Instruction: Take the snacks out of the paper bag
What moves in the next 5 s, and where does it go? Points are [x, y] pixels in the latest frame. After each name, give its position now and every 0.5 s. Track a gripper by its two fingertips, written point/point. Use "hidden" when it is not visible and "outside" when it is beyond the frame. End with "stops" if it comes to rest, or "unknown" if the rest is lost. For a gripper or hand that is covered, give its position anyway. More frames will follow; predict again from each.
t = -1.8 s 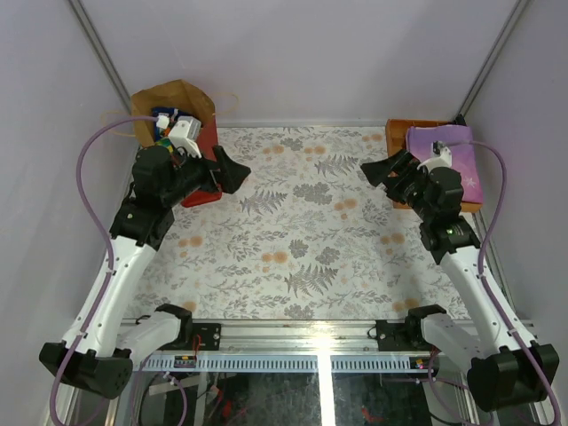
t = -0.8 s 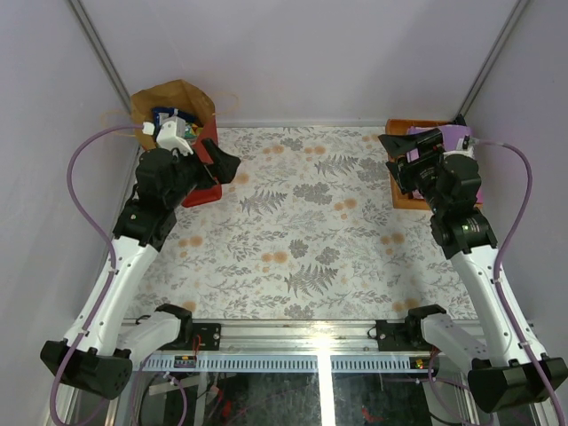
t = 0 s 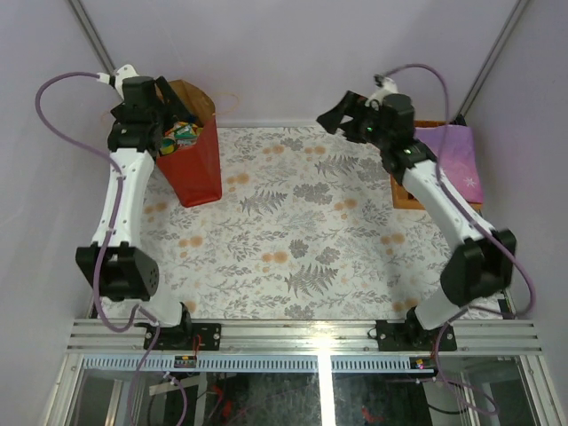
red paper bag: [184, 143] [184, 143] [184, 143] [186, 142] [200, 139] [227, 142] [248, 149] [252, 152] [250, 153] [249, 154] [244, 155]
teal snack packet: [185, 134] [185, 134] [185, 134] [187, 134] [198, 133] hidden hidden hidden hidden hidden hidden
green snack packet: [167, 144] [167, 144] [167, 144] [169, 143] [182, 139] hidden hidden hidden hidden hidden hidden
dark blue snack packet: [173, 120] [173, 120] [173, 120] [176, 119] [189, 116] hidden hidden hidden hidden hidden hidden
robot's left gripper: [148, 127]/[175, 108] [102, 130]/[130, 112] [114, 137]/[141, 125] [140, 132]/[140, 132] [144, 122]/[144, 122] [211, 111]/[211, 111] [261, 126]/[261, 126] [260, 141]/[260, 141] [258, 143]/[258, 143] [259, 137]/[259, 137] [250, 137]/[250, 137]
robot's right gripper: [317, 119]/[339, 126] [281, 135]/[303, 137] [287, 162]/[308, 164] [301, 166]/[323, 166] [313, 165]/[337, 165] [318, 173]/[342, 173] [324, 182]/[347, 188] [314, 190]/[328, 201] [283, 166]/[294, 175] [263, 184]/[274, 194] [248, 189]/[251, 192]

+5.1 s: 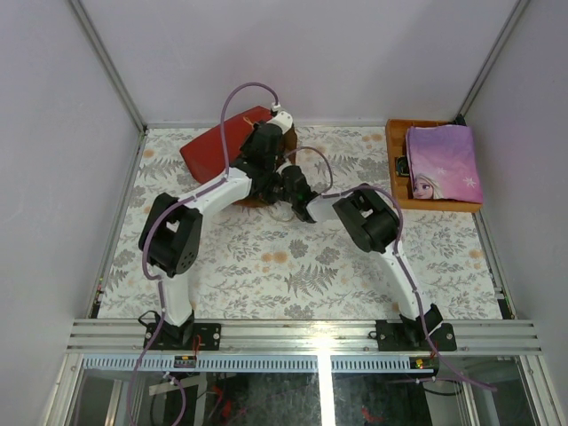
red paper bag: [240, 155] [230, 156] [228, 156] [232, 160] [233, 160] stops
teal snack packet: hidden [238, 200] [250, 200] [322, 169] [333, 171] [340, 176] [342, 178] [342, 178] [342, 178] [345, 179] [353, 166]
robot's left gripper: [244, 138]/[244, 138] [232, 138]/[232, 138] [232, 129]/[232, 129] [238, 136]/[238, 136] [237, 143]/[239, 144] [219, 149]/[246, 166] [211, 122]/[244, 139] [206, 116]/[233, 128] [236, 125]/[236, 125] [231, 125]/[231, 125] [227, 122]/[227, 122]
robot's right gripper: [241, 191]/[244, 193] [238, 206]/[238, 206] [261, 200]/[261, 200] [322, 164]/[322, 164] [322, 178]/[340, 183] [315, 152]/[337, 157] [317, 161]/[337, 168] [316, 160]/[336, 167] [321, 166]/[342, 173] [321, 176]/[345, 172] [333, 163]/[356, 159]

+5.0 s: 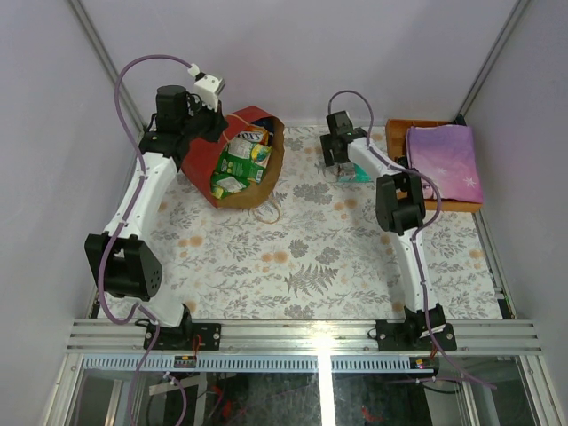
teal snack packet: [353, 165] [364, 153] [368, 150] stops
robot's left gripper: [227, 122]/[227, 122] [225, 122]/[225, 122] [226, 120]/[226, 120] [229, 120]/[229, 120] [229, 120]/[229, 120] [232, 125]/[232, 125] [237, 135]/[237, 135] [238, 139]/[238, 139] [237, 140]/[237, 140] stops
robot's right gripper: [334, 163]/[357, 158] [343, 153]/[366, 144] [346, 158]/[370, 151] [353, 177]/[378, 181] [366, 176]/[392, 181] [359, 178]/[386, 181] [287, 183]/[310, 176] [273, 187]/[292, 185] [280, 186]/[298, 187] [270, 189]/[286, 188] [265, 200]/[283, 199]

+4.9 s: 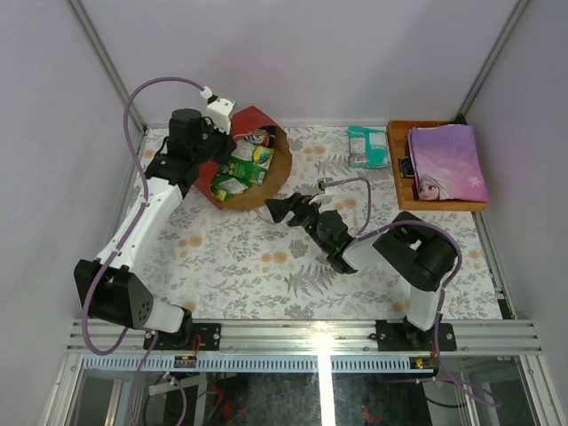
green snack packet: [247, 163] [247, 163] [247, 163] [249, 165] [265, 170] [300, 182] [331, 188] [323, 150] [323, 153] stops
robot's right gripper: [267, 200]/[285, 200] [255, 184]/[272, 186] [261, 164]/[275, 170] [261, 164]/[269, 167] [271, 177]/[271, 177] [316, 190]/[316, 190] [336, 187]/[336, 187] [337, 148]/[337, 148] [326, 148]/[333, 168] [323, 143]/[346, 154] [310, 150]/[334, 147]

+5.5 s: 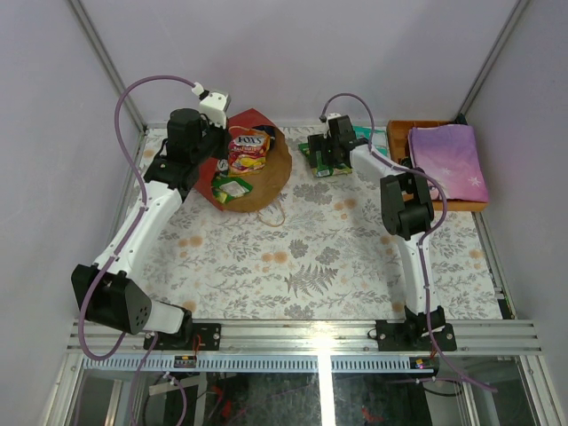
red paper bag: [242, 161] [242, 161] [242, 161] [242, 161] [242, 161] [242, 161] [242, 161] [242, 161] [238, 161] [233, 162] [224, 162]
green snack packet: [325, 158] [325, 158] [325, 158] [327, 153] [329, 146] stops
green snack packet: [231, 188] [231, 188] [231, 188] [231, 188] [231, 188] [231, 188] [231, 188] [230, 188] [229, 188] [226, 188] [218, 187]
purple candy packet: [223, 162] [223, 162] [223, 162] [223, 162] [223, 162] [223, 162] [223, 162] [222, 162] [221, 161] [217, 158] [211, 156]
robot's left gripper: [232, 136]/[232, 136] [232, 136]/[232, 136] [232, 136]/[232, 136] [232, 136]/[232, 136] [231, 136]/[231, 136] [229, 136]/[229, 136] [225, 142]/[225, 142] [220, 144]/[220, 144] [213, 142]/[213, 142] [200, 141]/[200, 141] [188, 140]/[188, 140]
robot's right gripper: [310, 163]/[333, 160] [313, 150]/[333, 146] [318, 169]/[336, 166] [315, 161]/[335, 160] [318, 153]/[338, 154] [318, 140]/[343, 143] [289, 138]/[312, 130] [278, 150]/[291, 142] [277, 153]/[277, 153] [259, 153]/[259, 153] [247, 159]/[260, 151]

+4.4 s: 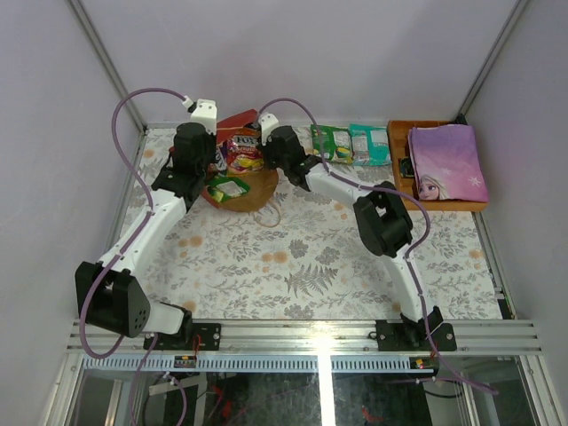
red paper bag: [234, 162] [224, 162] [227, 162] [228, 163] [229, 163] [226, 166] [216, 175] [209, 181] stops
green snack packet: [227, 188] [218, 187] [217, 187] [215, 187] [215, 187] [214, 190] hidden hidden [197, 210] stops
orange Fox's candy packet: [245, 153] [239, 153] [241, 153] [242, 153] [243, 154] [240, 156] [231, 164] [223, 170] stops
purple candy packet: [218, 159] [211, 156] [210, 157] [211, 158] [211, 159] [208, 161] [199, 168] [193, 175] stops
dark blue snack packet: hidden hidden [256, 136] [257, 136] [258, 137] hidden hidden hidden [236, 154] stops
robot's left gripper: [203, 141]/[203, 141] [189, 140]/[189, 140] [190, 140]/[190, 140] [197, 142]/[197, 142] [198, 143]/[198, 143] [195, 145]/[195, 145] [170, 146]/[170, 146] [159, 149]/[159, 149] [175, 154]/[175, 154] [180, 152]/[180, 152] [182, 156]/[182, 156]
robot's right gripper: [262, 154]/[262, 154] [252, 156]/[256, 154] [262, 175]/[288, 163] [203, 200]/[221, 186] [185, 208]/[198, 195] [189, 209]/[189, 209] [177, 216]/[177, 216] [175, 244]/[185, 230] [209, 201]/[221, 206] [208, 225]/[219, 243] [197, 213]/[205, 227]

